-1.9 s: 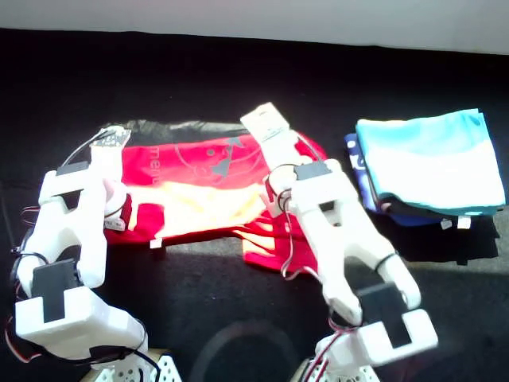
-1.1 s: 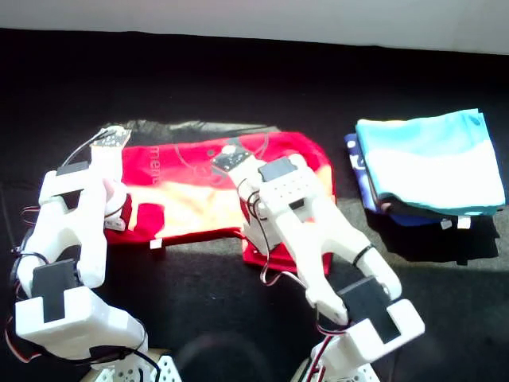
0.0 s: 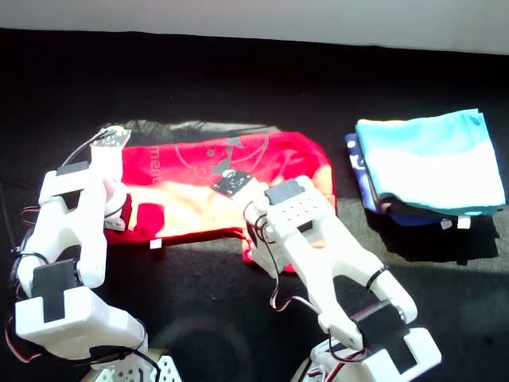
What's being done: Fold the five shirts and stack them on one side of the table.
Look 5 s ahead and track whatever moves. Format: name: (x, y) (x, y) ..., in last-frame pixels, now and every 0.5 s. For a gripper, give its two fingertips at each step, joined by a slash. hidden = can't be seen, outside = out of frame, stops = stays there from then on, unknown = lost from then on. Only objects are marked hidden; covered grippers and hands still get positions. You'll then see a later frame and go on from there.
red T-shirt: (223, 196) (223, 196) (223, 196) (222, 193) (218, 186) (216, 181) stops
left gripper: (119, 216)/(114, 216) (119, 216)/(114, 216) (119, 216)/(114, 216) (119, 216)/(114, 216) (119, 216)/(114, 216) (119, 216)/(114, 216) (119, 216)/(114, 216) (119, 216)/(114, 216) (119, 216)/(114, 216) (108, 210)/(86, 214) (109, 203)/(78, 222)
right gripper: (279, 271)/(305, 254) (283, 270)/(301, 258) (282, 267)/(289, 263) (282, 236)/(288, 232) (273, 194)/(279, 191) (277, 146)/(284, 143) (274, 139)/(296, 132) (261, 153)/(288, 143) (246, 169)/(275, 156) (255, 163)/(284, 150) (297, 206)/(326, 193)

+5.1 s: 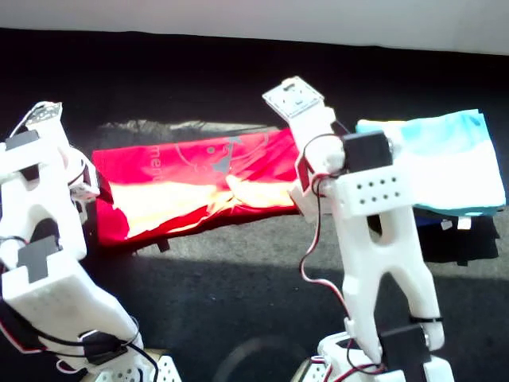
red T-shirt: (213, 182) (213, 182) (213, 182) (213, 182) (193, 189) (167, 198) (182, 196) (207, 192) (218, 190) (221, 188) (221, 185)
left gripper: (110, 202)/(78, 224) (130, 204)/(75, 218) (126, 203)/(87, 213) (122, 201)/(99, 207) (94, 207)/(85, 210) (62, 215)/(56, 218) (118, 199)/(113, 200) (199, 181)/(193, 179) (241, 177)/(235, 174) (250, 167)/(244, 164) (233, 146)/(226, 144)
right gripper: (306, 217)/(336, 204) (312, 225)/(341, 211) (316, 234)/(345, 219) (320, 244)/(350, 227) (324, 256)/(353, 239) (326, 272)/(352, 255) (336, 292)/(355, 283) (346, 305)/(358, 302) stops

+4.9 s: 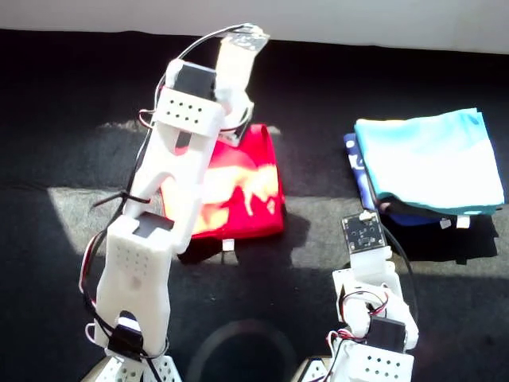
left gripper: (230, 146)/(224, 143) (244, 147)/(238, 145) (241, 144)/(209, 135) (206, 139)/(171, 132) (186, 152)/(156, 145) (170, 145)/(139, 142) (151, 142)/(120, 142) (124, 168)/(93, 169) (97, 204)/(68, 207) (86, 206)/(58, 211) (84, 206)/(56, 212)
right gripper: (348, 301)/(357, 299) (348, 301)/(357, 299) (348, 301)/(357, 299) (348, 301)/(357, 299) (348, 300)/(357, 299) (348, 298)/(358, 296) (347, 279)/(362, 277) (318, 227)/(344, 224) (267, 184)/(298, 180) (247, 179)/(276, 174) (248, 177)/(262, 175)

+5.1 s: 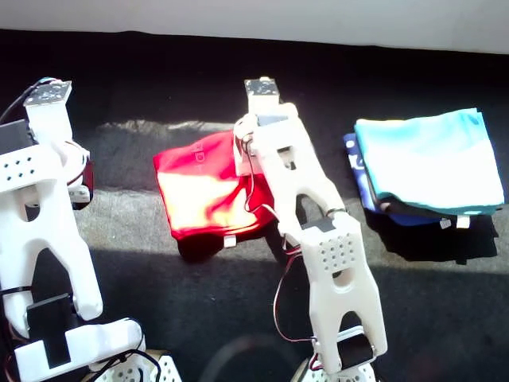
red T-shirt: (220, 185) (286, 155) (336, 107) (404, 124) (426, 141) (434, 150) (439, 150) (443, 153) (447, 157) stops
left gripper: (84, 206)/(56, 212) (83, 197)/(53, 202) (83, 196)/(53, 201) (82, 191)/(53, 197) (82, 190)/(52, 196) (84, 195)/(54, 200) (86, 197)/(57, 203) (86, 196)/(57, 201) stops
right gripper: (250, 177)/(259, 175) (308, 133)/(316, 132) (353, 104)/(361, 104) (417, 118)/(425, 119) (452, 135)/(460, 136) (469, 148)/(477, 149) (481, 143)/(489, 144) (482, 142)/(493, 145) (480, 144)/(495, 149) (472, 134)/(495, 142) (454, 125)/(484, 135)

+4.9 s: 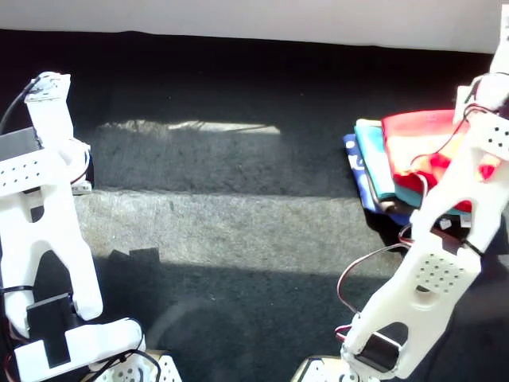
left gripper: (86, 193)/(56, 198) (86, 193)/(56, 198) (86, 193)/(56, 198) (85, 188)/(56, 194) (85, 185)/(56, 191) (85, 185)/(56, 191) (85, 185)/(56, 191) (85, 185)/(56, 191) (84, 180)/(54, 185) (82, 174)/(53, 180) (81, 169)/(52, 175)
right gripper: (463, 120)/(492, 130) (419, 146)/(449, 154) (398, 172)/(428, 179) (401, 163)/(431, 166) (387, 141)/(416, 144) (379, 133)/(402, 136) (379, 144)/(387, 146) (379, 139)/(391, 142) (416, 145)/(430, 149) (453, 150)/(470, 156) (481, 152)/(502, 160)

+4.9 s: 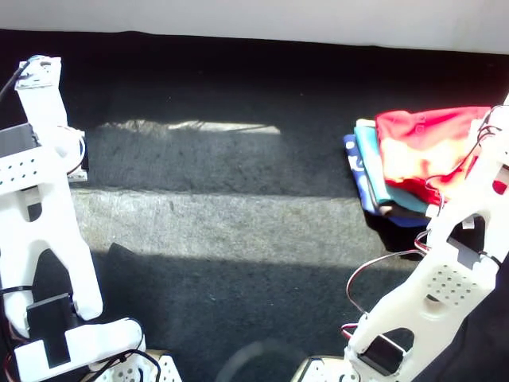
left gripper: (81, 169)/(52, 175) (81, 169)/(52, 175) (81, 169)/(51, 174) (80, 168)/(51, 174) (81, 176)/(51, 182) (84, 212)/(56, 217) (97, 264)/(78, 267) (124, 283)/(112, 286) (145, 290)/(136, 291) (152, 302)/(143, 302) (152, 305)/(143, 305)
right gripper: (482, 154)/(502, 162) (476, 142)/(502, 151) (474, 137)/(500, 146) (471, 132)/(499, 142) (467, 124)/(495, 134) (464, 133)/(491, 142) (433, 203)/(455, 211) (372, 285)/(388, 290) (349, 299)/(360, 303) (347, 297)/(356, 301) (347, 297)/(356, 301)

